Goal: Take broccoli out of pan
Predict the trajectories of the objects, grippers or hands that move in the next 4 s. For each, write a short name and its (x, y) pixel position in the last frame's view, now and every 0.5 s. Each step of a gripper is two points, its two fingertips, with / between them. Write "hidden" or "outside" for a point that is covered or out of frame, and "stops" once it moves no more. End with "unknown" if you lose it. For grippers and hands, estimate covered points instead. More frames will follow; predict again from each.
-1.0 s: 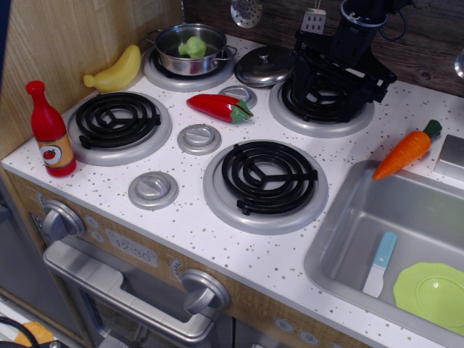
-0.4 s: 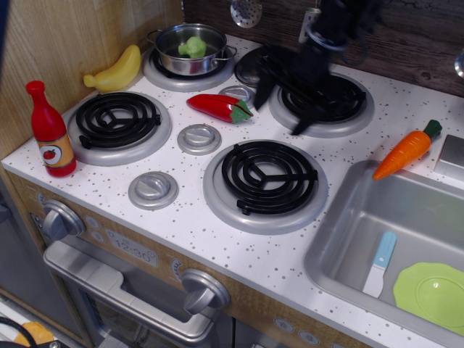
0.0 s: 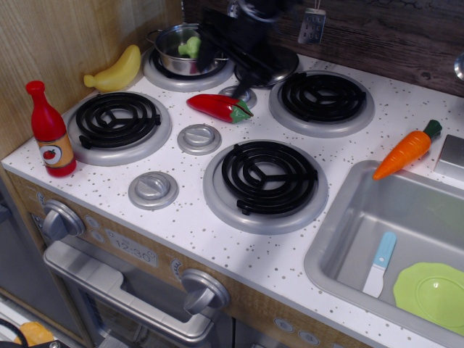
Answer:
green toy broccoli: (193, 48) (193, 48) (193, 48) (192, 48) (189, 47) (184, 45) (178, 36) (184, 46) (186, 78)
black robot gripper: (201, 70)/(236, 98) (169, 27)/(201, 51) (163, 34)/(193, 54) (168, 42)/(197, 60) (172, 48)/(199, 60) (170, 48)/(194, 58) (166, 41)/(188, 52) (167, 51)/(194, 64) (169, 83)/(196, 94)

